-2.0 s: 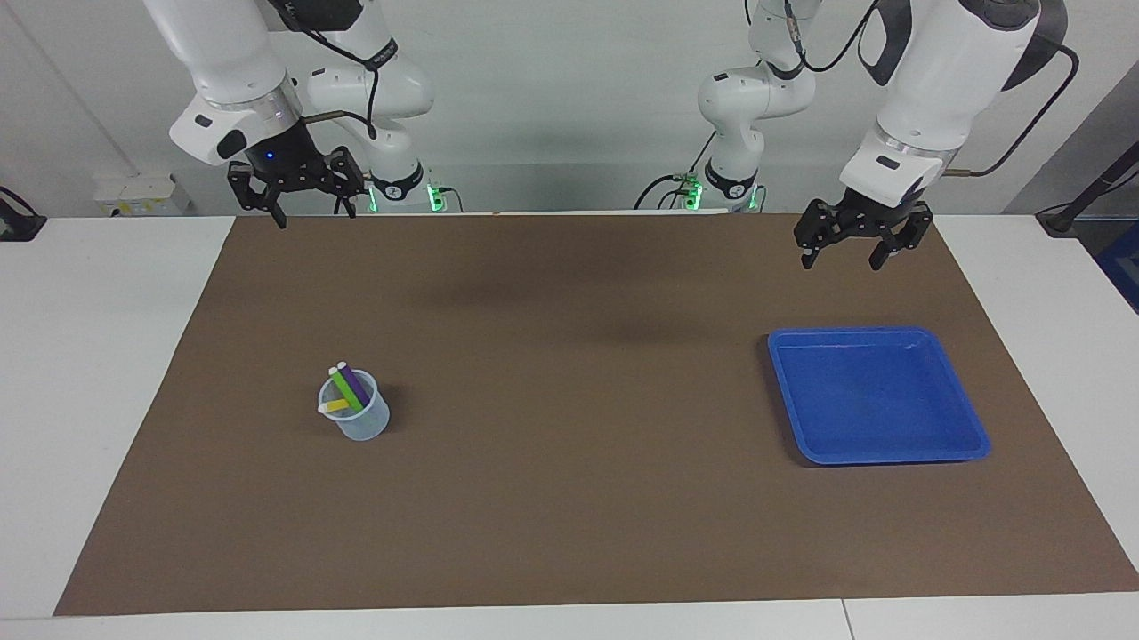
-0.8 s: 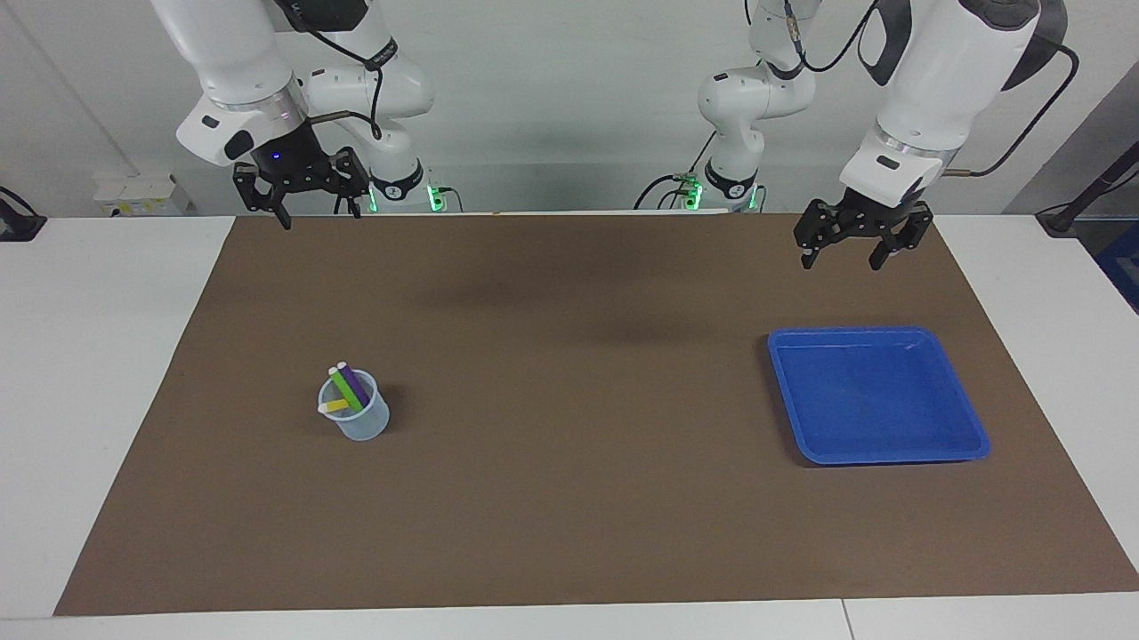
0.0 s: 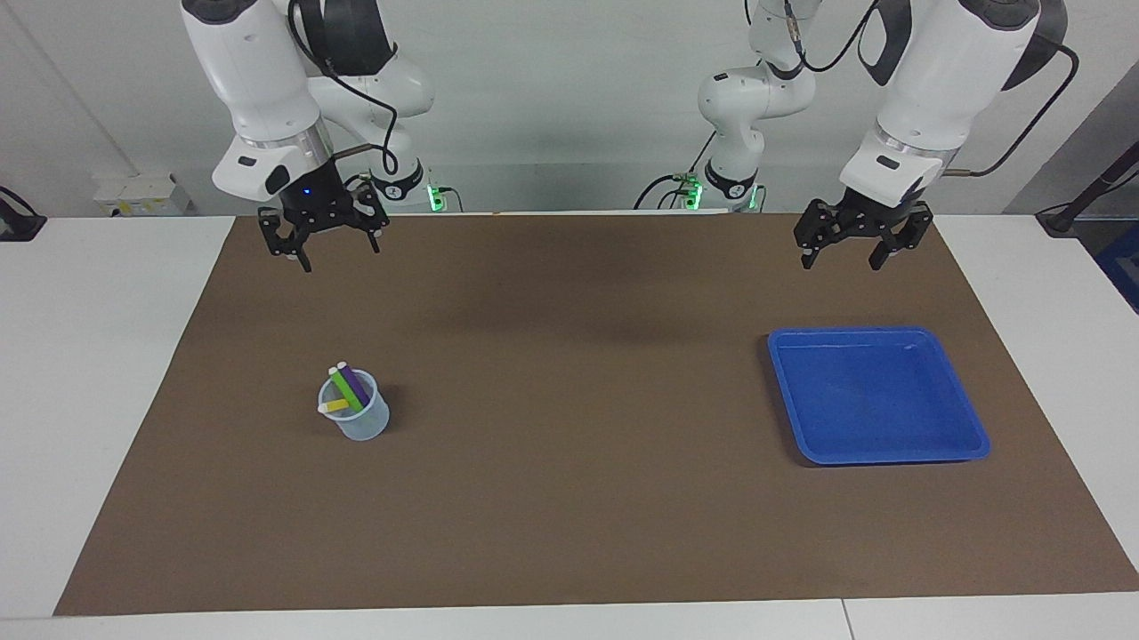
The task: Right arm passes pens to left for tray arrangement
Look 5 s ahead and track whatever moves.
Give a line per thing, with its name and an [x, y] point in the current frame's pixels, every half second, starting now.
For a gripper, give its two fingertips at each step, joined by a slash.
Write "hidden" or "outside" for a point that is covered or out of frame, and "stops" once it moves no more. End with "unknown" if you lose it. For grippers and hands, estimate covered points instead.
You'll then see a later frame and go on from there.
robot's left gripper: [810, 264]/[873, 264] [810, 264]/[873, 264] [810, 264]/[873, 264] [810, 264]/[873, 264] [810, 264]/[873, 264] [810, 264]/[873, 264] [810, 264]/[873, 264] [811, 265]/[874, 264] [826, 265]/[888, 264] [822, 280]/[884, 278] [825, 285]/[885, 282]
robot's right gripper: [318, 288]/[380, 271] [339, 362]/[396, 341] [345, 379]/[398, 356] [340, 378]/[392, 355] [347, 375]/[397, 353] [345, 374]/[382, 358] [344, 369]/[372, 358] [342, 375]/[368, 364] [342, 377]/[360, 369] stops

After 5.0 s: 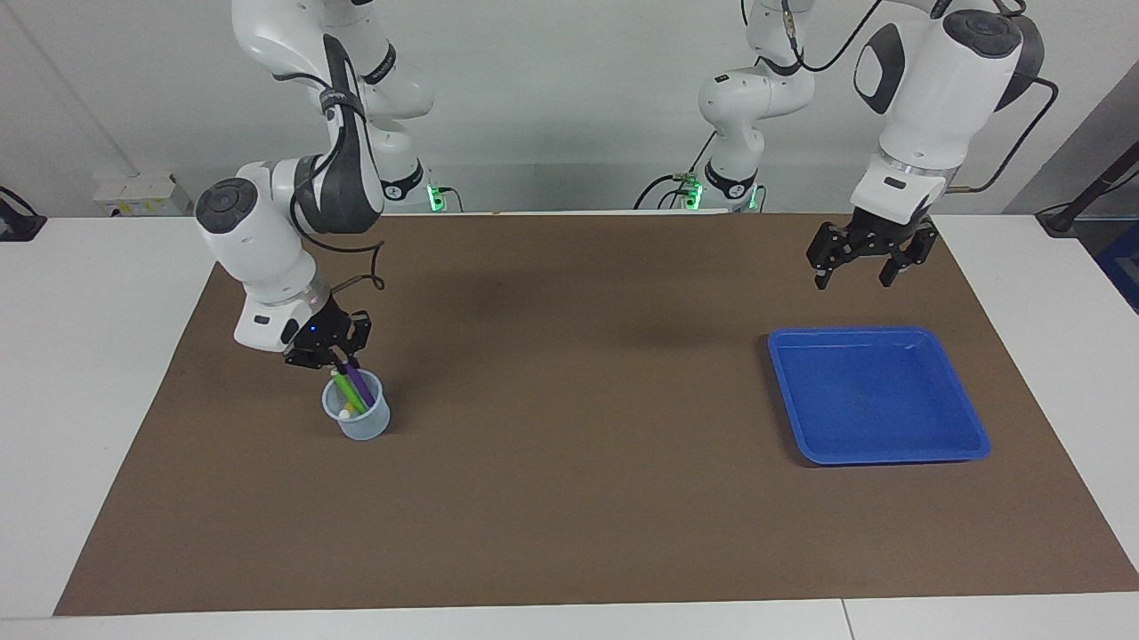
purple pen: [363, 388] [368, 368] [398, 343] [464, 321] [518, 300] [595, 274] [655, 255] [682, 242] [691, 238] stops
robot's left gripper: [826, 285]/[885, 282] [829, 282]/[888, 278] [838, 273]/[895, 269] [820, 295]/[876, 293] [811, 266]/[852, 263] [801, 261]/[813, 237] [772, 282]/[761, 245] [724, 283]/[715, 244] [703, 272]/[701, 234] [714, 260]/[716, 223] [695, 260]/[699, 228]
robot's right gripper: [346, 370]/[355, 366] [348, 345]/[358, 340] [364, 319]/[374, 314] [442, 299]/[452, 294] [526, 266]/[535, 263] [595, 242]/[604, 241] [644, 224]/[652, 224] [669, 213]/[676, 214] [680, 208]/[688, 209] stops

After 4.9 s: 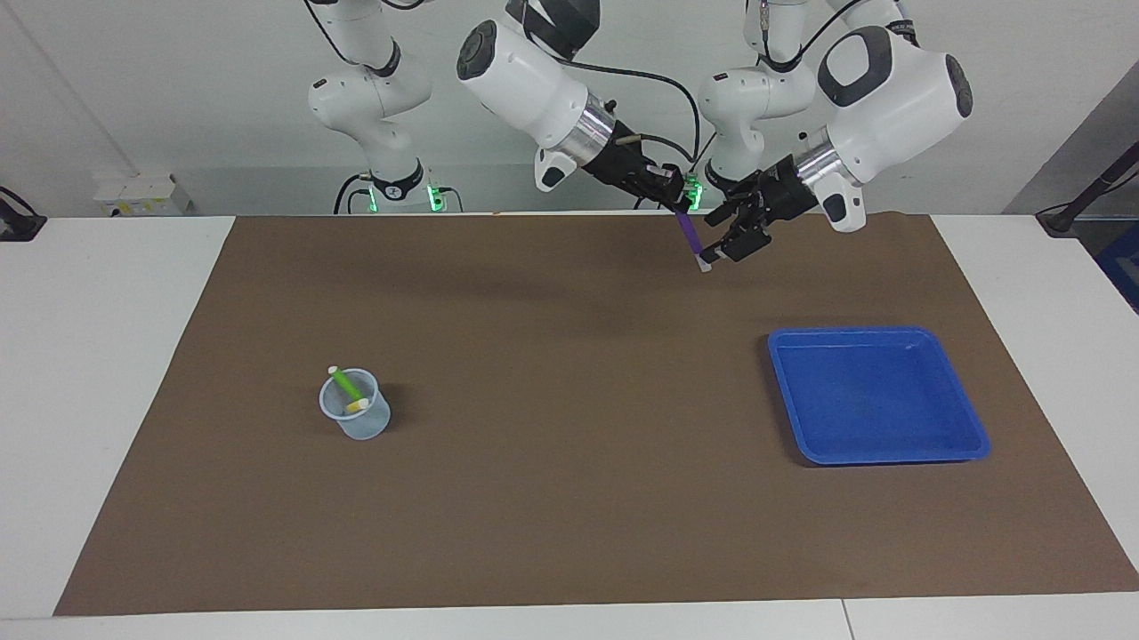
purple pen: [692, 238] [692, 237] [692, 236] [691, 236] [689, 237] [701, 243] [775, 298] [815, 338] [833, 375] [832, 385] [825, 387]
robot's left gripper: [701, 259]/[705, 226] [691, 252]/[692, 240] [691, 250]/[692, 243] [690, 250]/[691, 243] [687, 250]/[690, 244] [708, 261]/[712, 257] [781, 320]/[788, 318] [836, 349]/[844, 347] [831, 390]/[839, 390] [831, 396]/[839, 395] [824, 399]/[832, 399]
robot's right gripper: [681, 208]/[689, 208] [681, 207]/[689, 208] [680, 207]/[688, 208] [679, 206]/[687, 207] [636, 216]/[675, 214] [560, 260]/[614, 246] [457, 322]/[512, 296] [402, 372]/[450, 339] [376, 402]/[409, 379] [353, 416]/[383, 392] [353, 419]/[382, 397]

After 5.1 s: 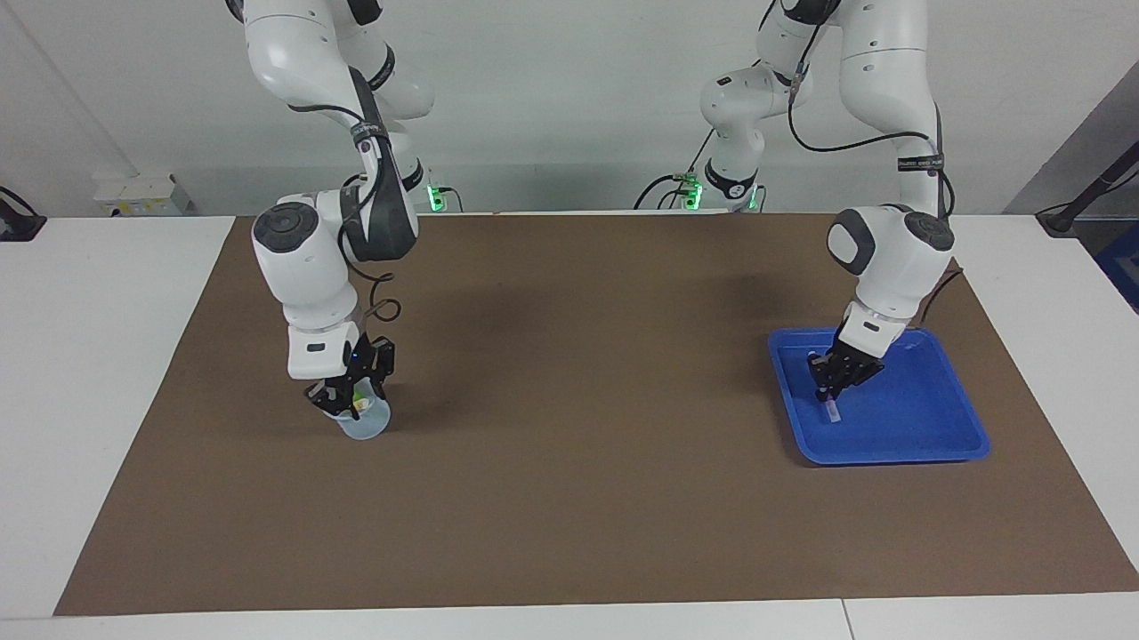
yellow pen: [359, 404] [357, 404] [353, 403] [349, 394] [356, 377] [419, 335] [490, 296] [585, 260] [656, 246] [676, 239] [676, 240]
robot's left gripper: [823, 399]/[832, 399] [819, 401]/[827, 400] [814, 401]/[833, 400] [816, 401]/[837, 399] [819, 393]/[865, 391] [858, 379]/[907, 376] [843, 363]/[886, 358] [824, 345]/[845, 327] [813, 335]/[813, 304] [821, 279]/[807, 241] [746, 253]/[728, 211]
robot's right gripper: [356, 418]/[380, 400] [358, 415]/[371, 405] [358, 413]/[367, 407] [351, 400]/[360, 394] [365, 376]/[374, 369] [421, 336]/[431, 329] [487, 302]/[498, 297] [566, 265]/[576, 264] [629, 256]/[637, 257] [646, 249]/[654, 251] [646, 250]/[654, 252]

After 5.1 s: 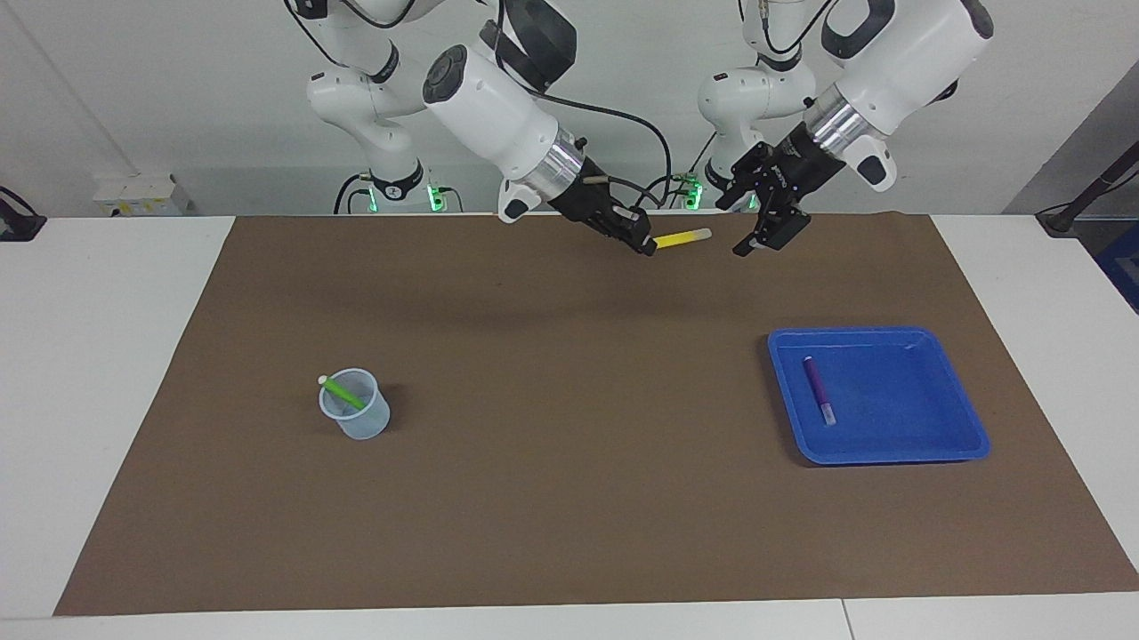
yellow pen: [676, 240] [676, 240] [676, 240] [678, 243] [687, 246] [701, 249] [713, 254] [736, 275] [771, 306] [832, 339] [864, 374]
robot's left gripper: [733, 253]/[716, 209] [705, 262]/[684, 221] [694, 259]/[679, 233] [683, 254]/[678, 245] [684, 255]/[679, 246] [706, 259]/[702, 251] [723, 268]/[722, 262] [723, 279]/[725, 274] [772, 320]/[778, 316] [829, 348]/[837, 345] [868, 383]/[877, 381]
robot's right gripper: [646, 250]/[654, 252] [646, 250]/[654, 252] [646, 250]/[654, 252] [646, 250]/[653, 252] [647, 250]/[654, 251] [636, 249]/[658, 254] [554, 277]/[607, 270] [454, 331]/[508, 304] [364, 372]/[412, 335] [324, 400]/[368, 363] [308, 406]/[350, 370]

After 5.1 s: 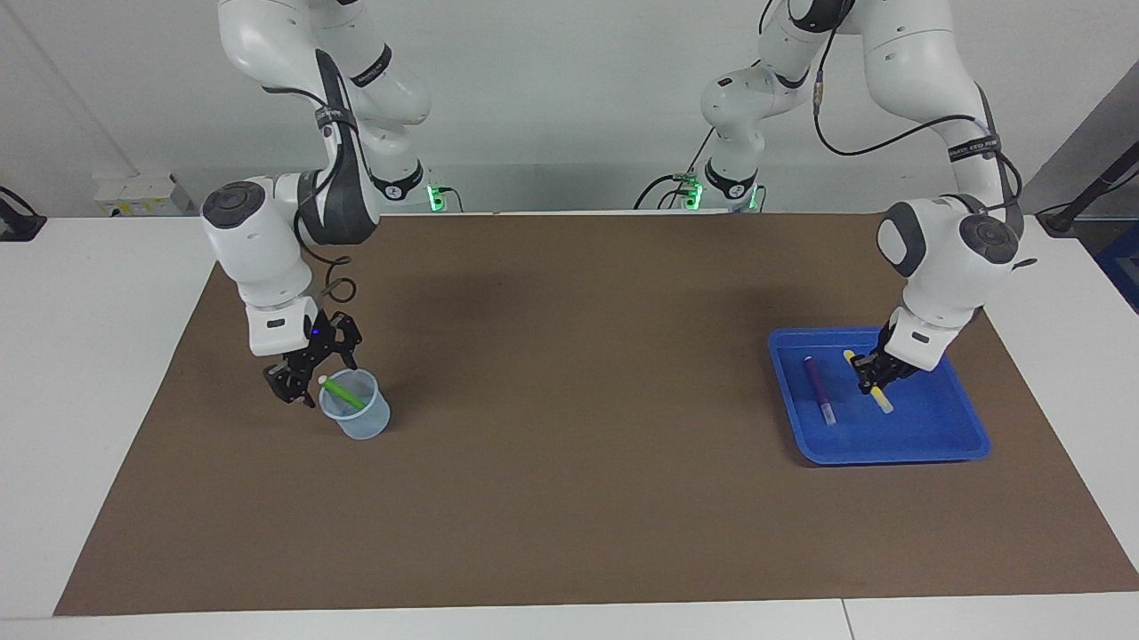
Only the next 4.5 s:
green pen: [347, 395] [347, 395] [346, 395] [344, 398] [349, 399] [363, 389] [363, 389] [365, 388] [365, 378] [363, 339]
robot's left gripper: [868, 389]/[877, 387] [874, 400]/[884, 400] [867, 402]/[876, 402] [856, 402]/[883, 400] [856, 402]/[887, 400] [865, 399]/[907, 396] [871, 394]/[922, 390] [873, 390]/[925, 383] [854, 356]/[892, 339] [842, 329]/[860, 299]
robot's right gripper: [311, 406]/[351, 371] [323, 401]/[344, 382] [321, 400]/[339, 384] [321, 397]/[330, 388] [329, 394]/[338, 386] [353, 380]/[361, 372] [352, 380]/[360, 372] [360, 379]/[368, 371] [352, 363]/[360, 355] [348, 327]/[358, 319]

